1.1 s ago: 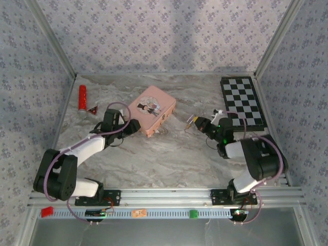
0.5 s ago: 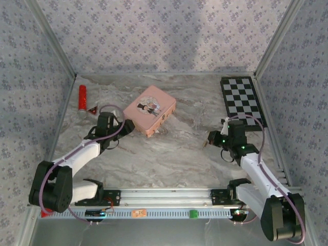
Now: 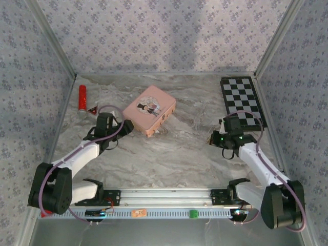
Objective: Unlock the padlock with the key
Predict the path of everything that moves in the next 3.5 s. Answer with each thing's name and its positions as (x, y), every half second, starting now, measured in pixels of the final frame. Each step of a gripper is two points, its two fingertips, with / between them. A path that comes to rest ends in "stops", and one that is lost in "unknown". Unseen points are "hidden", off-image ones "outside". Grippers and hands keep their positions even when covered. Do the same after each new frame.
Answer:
robot's left gripper: (125, 129)/(132, 125) (123, 130)/(130, 125) (112, 125)/(121, 122) (88, 129)/(106, 122) (82, 129)/(101, 123) (92, 119)/(110, 117) stops
robot's right gripper: (212, 139)/(212, 139) (210, 137)/(212, 138) (210, 124)/(220, 125) (218, 117)/(235, 118) (222, 118)/(239, 120) (215, 120)/(233, 118) (216, 120)/(234, 119) (220, 116)/(237, 117)

